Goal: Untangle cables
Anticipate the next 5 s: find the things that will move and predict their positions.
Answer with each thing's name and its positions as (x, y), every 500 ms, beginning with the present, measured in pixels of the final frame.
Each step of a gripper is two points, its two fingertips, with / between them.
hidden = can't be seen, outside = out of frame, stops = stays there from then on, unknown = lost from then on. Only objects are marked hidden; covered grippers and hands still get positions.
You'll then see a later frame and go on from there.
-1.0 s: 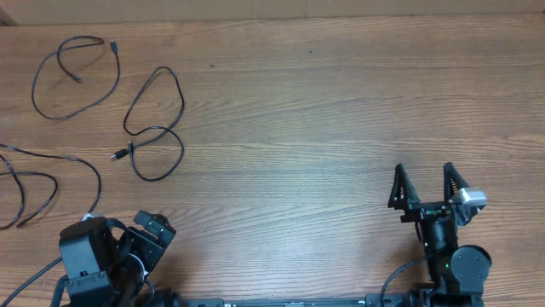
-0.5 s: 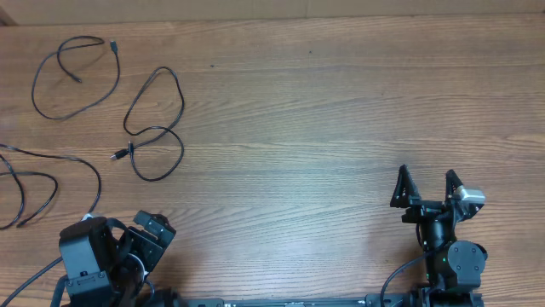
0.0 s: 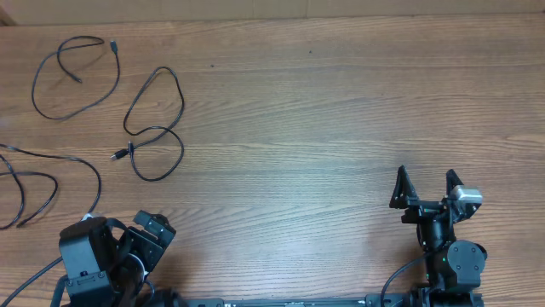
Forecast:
robot's left gripper: (139, 259)/(164, 218) (139, 259)/(164, 218) (139, 259)/(164, 218) (140, 259)/(165, 218) (143, 273)/(173, 242) (128, 253)/(160, 232) (135, 195)/(178, 188) (149, 181)/(192, 179) stops

